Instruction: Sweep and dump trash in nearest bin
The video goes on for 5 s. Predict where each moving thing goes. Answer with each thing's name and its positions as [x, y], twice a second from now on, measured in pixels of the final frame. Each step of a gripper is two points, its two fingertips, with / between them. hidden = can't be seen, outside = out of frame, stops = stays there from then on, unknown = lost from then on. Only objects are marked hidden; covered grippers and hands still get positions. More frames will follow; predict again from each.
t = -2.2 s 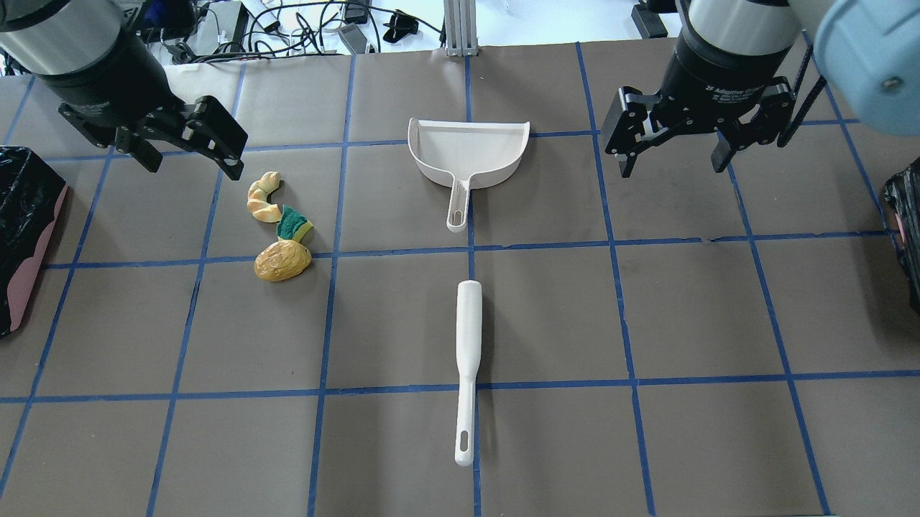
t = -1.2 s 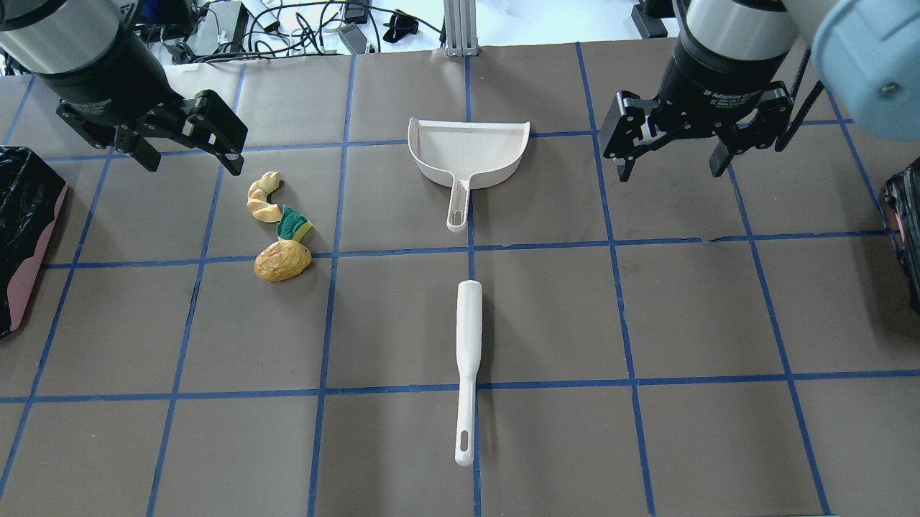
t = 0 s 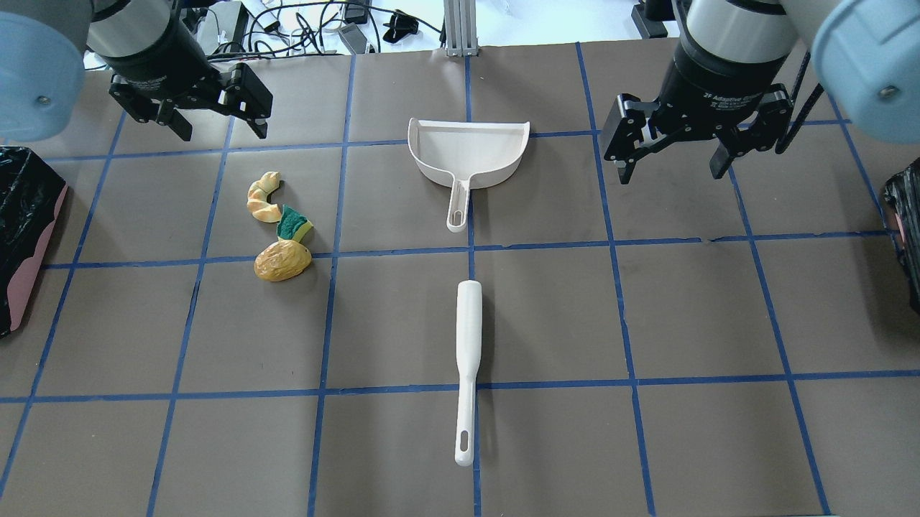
robot's left gripper: [193, 135]/[263, 133] [199, 133]/[267, 131] [238, 119]/[299, 115] [287, 90]/[344, 86] [364, 87]/[418, 83] [402, 116]/[456, 113] [419, 158]/[471, 157] [426, 191]/[477, 191] [434, 200]/[475, 201] [441, 206]/[477, 207] [446, 210]/[473, 211]
robot's right gripper: [626, 177]/[711, 173] [603, 207]/[686, 200] [500, 323]/[573, 311] [456, 384]/[519, 375] [437, 414]/[492, 407] [444, 428]/[492, 424] [452, 432]/[488, 430] [456, 434]/[474, 433] stops

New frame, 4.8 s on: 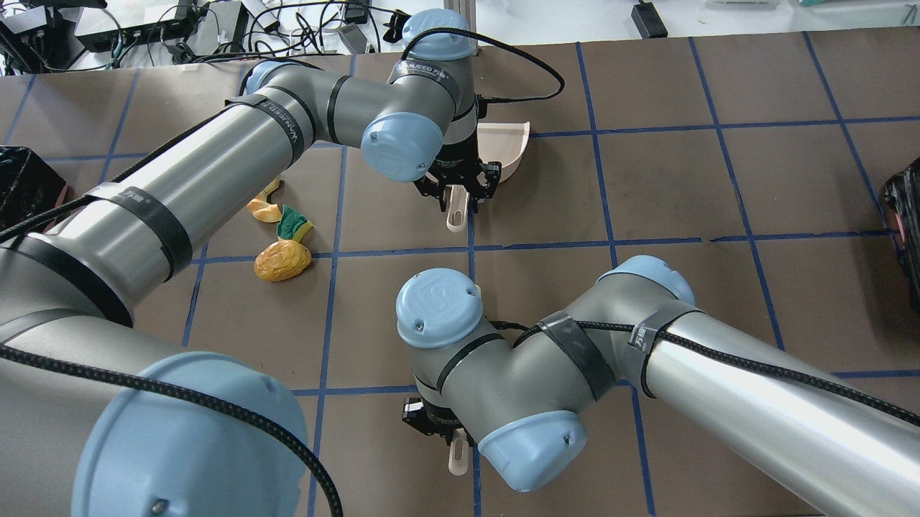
white dustpan: [467, 162] [466, 160] [455, 143] [406, 109] [350, 95] [301, 111] [253, 131] [215, 151] [192, 171] [170, 191] [158, 206]
white hand brush: [463, 378] [463, 378] [463, 378] [463, 375] [470, 366] [473, 365] [476, 365] [467, 354] [437, 325] [408, 295] [378, 275]
robot's left gripper: [443, 208]/[476, 209] [450, 212]/[468, 213] [435, 194]/[454, 195] [373, 165]/[392, 167] [284, 150]/[303, 158] [218, 138]/[231, 150] [158, 154]/[167, 168] [105, 164]/[106, 179] [64, 175]/[60, 191] [50, 177]/[44, 193] [60, 191]/[55, 207]
robot's right gripper: [453, 439]/[470, 440] [454, 438]/[471, 439] [452, 438]/[470, 439] [449, 436]/[467, 438] [442, 423]/[458, 429] [439, 415]/[452, 426] [437, 414]/[450, 425] [436, 410]/[449, 421] [414, 372]/[427, 383] [382, 336]/[395, 346] [339, 323]/[352, 332]

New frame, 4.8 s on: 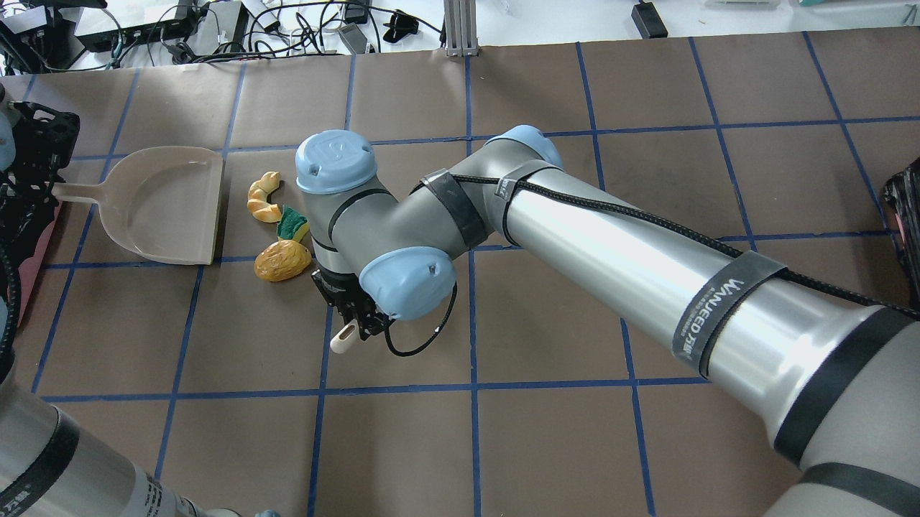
white dustpan: [155, 204] [164, 211] [169, 217] [180, 223] stops
white hand brush: [388, 276] [357, 274] [289, 287] [267, 294] [256, 281] [232, 266] [225, 256] [224, 248] [273, 217] [281, 199] [260, 205]
curved croissant piece: [263, 197] [263, 197] [263, 197] [265, 197] [264, 191] [255, 193] hidden hidden hidden [236, 197] hidden
green and yellow sponge: [295, 224] hidden hidden hidden [263, 224] hidden hidden hidden [201, 208] stops
oval golden bread roll: [283, 260] [282, 260] hidden hidden hidden hidden hidden [180, 258] stops
robot's left gripper: [53, 186]/[48, 201] [71, 201]/[67, 216] [79, 201]/[73, 216] [95, 203]/[89, 218] stops
robot's right gripper: [356, 327]/[369, 335] [307, 324]/[320, 333] [244, 336]/[256, 344] [230, 347]/[242, 355] [228, 336]/[242, 341] [216, 331]/[232, 333] [196, 323]/[213, 325] [213, 313]/[229, 316] [257, 279]/[273, 284] [250, 256]/[264, 263] [233, 277]/[248, 280]

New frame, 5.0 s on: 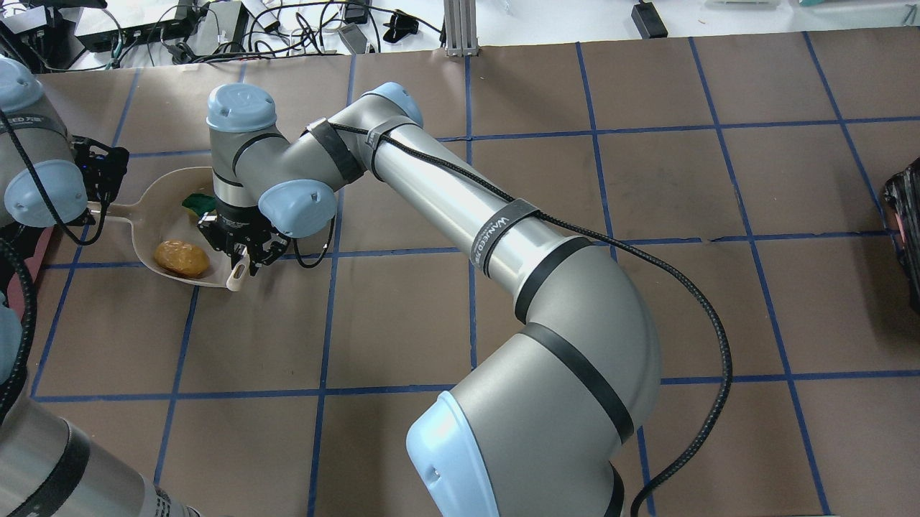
white dustpan: [178, 225] [178, 225] [176, 225] [141, 215] [99, 203] [52, 181] [19, 149] hidden hidden hidden hidden
white hand brush: [262, 204] [232, 222] [241, 224] [335, 271] [414, 311] [456, 332] [463, 329] stops
curved croissant piece: hidden [204, 194] [196, 202] [161, 198] [120, 187] [72, 165] [19, 134] hidden hidden hidden hidden
green and yellow sponge: [201, 208] [187, 212] [176, 215] [138, 209] [94, 198] [59, 187] hidden hidden hidden hidden hidden
oval golden bread roll: [180, 258] [180, 258] [177, 258] [144, 251] [101, 241] [62, 231] hidden hidden hidden hidden hidden
robot's left gripper: [92, 205]/[87, 220] [92, 204]/[87, 220] [93, 205]/[87, 220] [61, 205]/[57, 222] outside outside outside outside outside outside outside
robot's right gripper: [234, 275]/[249, 278] [226, 295]/[242, 294] [235, 294]/[252, 294] [312, 335]/[329, 336] [409, 379]/[426, 380] [452, 393]/[469, 393] [460, 390]/[477, 389] [464, 389]/[481, 389] [468, 390]/[485, 390] [461, 390]/[477, 391] [459, 390]/[477, 391]

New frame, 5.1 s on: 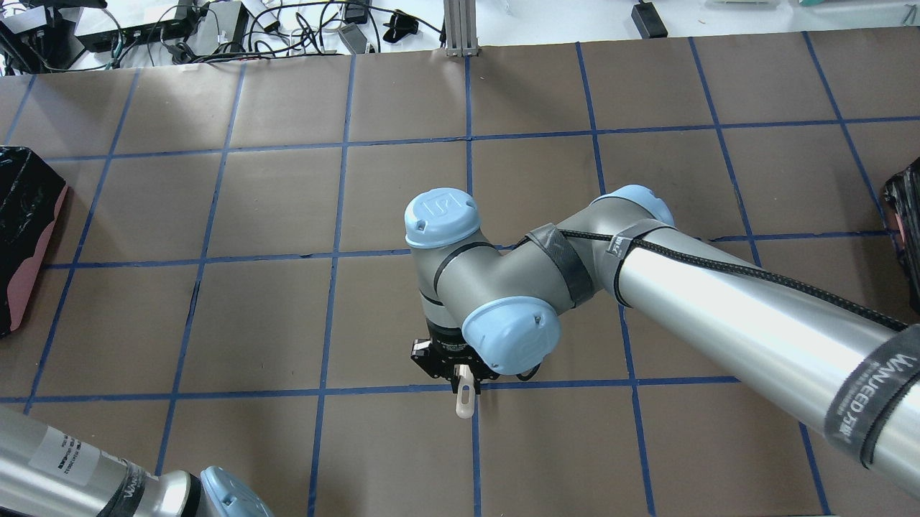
white dustpan: hidden hidden hidden hidden hidden [37, 74] [86, 53] [146, 44] [211, 41] [280, 61] [349, 90]
robot's left gripper: outside outside outside outside outside outside outside [72, 86]/[89, 100] [166, 100]/[185, 108] [248, 131]/[268, 136] [304, 153]/[324, 156]
robot's right gripper: [459, 389]/[478, 389] [441, 368]/[489, 370] [441, 281]/[501, 281] [488, 195]/[566, 193] [637, 154]/[719, 146] [672, 174]/[751, 167] [666, 131]/[755, 124] stops

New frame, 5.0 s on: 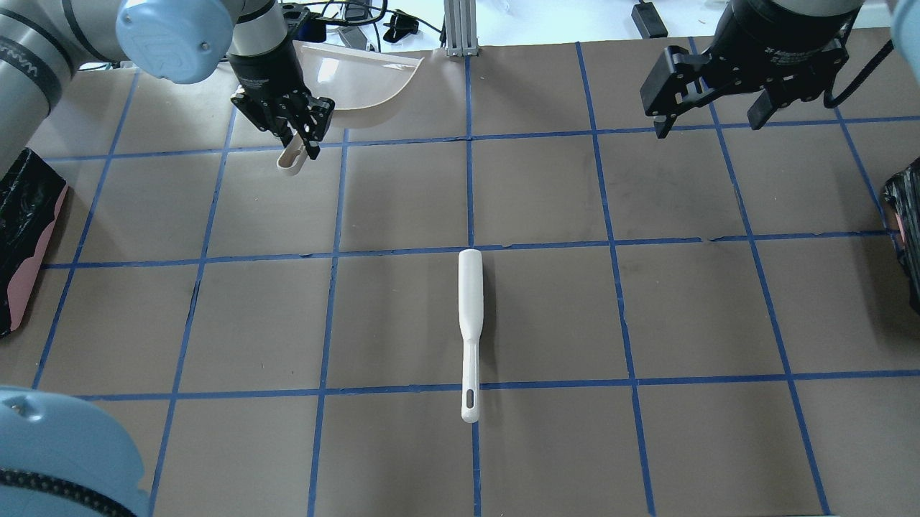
white dustpan: [346, 89] [392, 102] [436, 115] [449, 124] [457, 140] [458, 147] [465, 155] [471, 161] [470, 167] stops
robot's left gripper: [301, 153]/[320, 156] [367, 162]/[387, 161] [404, 172]/[423, 173] [429, 182]/[448, 182] [433, 193]/[451, 193] [436, 199]/[454, 199] [447, 205]/[465, 205] [455, 211]/[474, 211] [451, 214]/[469, 215] [445, 211]/[471, 213] [431, 198]/[483, 202]

